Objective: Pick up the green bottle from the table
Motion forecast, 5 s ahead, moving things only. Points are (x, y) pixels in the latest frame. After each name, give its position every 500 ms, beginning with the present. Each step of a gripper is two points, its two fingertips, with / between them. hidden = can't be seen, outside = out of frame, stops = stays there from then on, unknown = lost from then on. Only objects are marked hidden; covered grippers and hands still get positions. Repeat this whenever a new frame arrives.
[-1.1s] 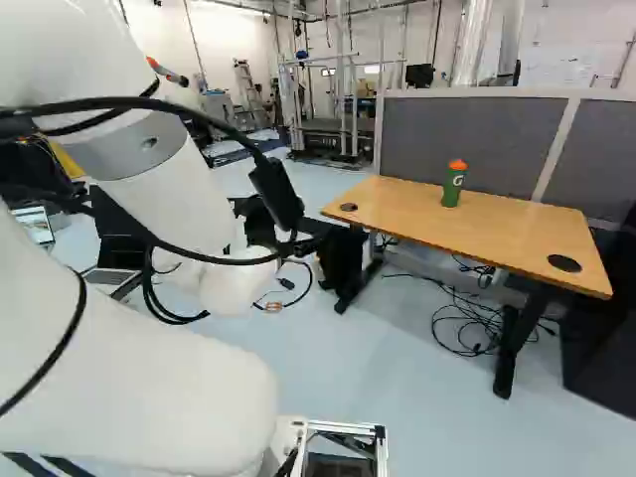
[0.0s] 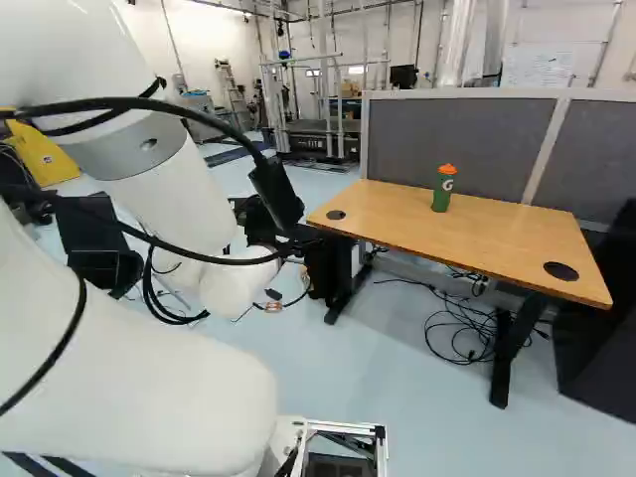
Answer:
green bottle with orange cap: (443, 188) (402, 186) (360, 185) (334, 188) (319, 194) (310, 203) (302, 213) (299, 223) stops
robot gripper: (270, 241)/(319, 240) (270, 241)/(319, 240) (270, 241)/(319, 240) (270, 241)/(319, 240) (270, 241)/(319, 240) (270, 241)/(319, 240) (270, 240)/(319, 239) (270, 236)/(317, 235) (270, 227)/(313, 226) (278, 223)/(317, 223) (284, 223)/(321, 223)

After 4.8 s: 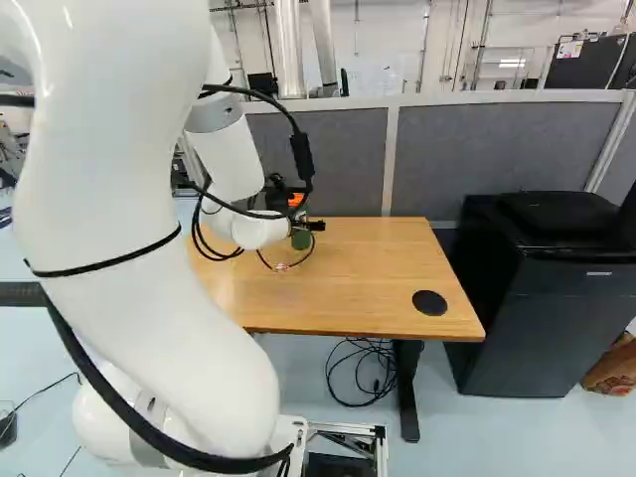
green bottle with orange cap: (299, 223) (299, 223) (299, 221) (297, 219) (295, 211) (290, 207) (286, 211) (287, 216) (290, 230) (291, 241) (291, 244)
robot gripper: (283, 225)/(321, 225) (284, 220)/(320, 220) (287, 218)/(312, 218) (285, 215)/(310, 215) (282, 208)/(308, 207) (277, 205)/(304, 204) (272, 207)/(301, 206) (273, 212)/(302, 211) (274, 225)/(304, 224) (275, 235)/(306, 234) (275, 238)/(307, 237)

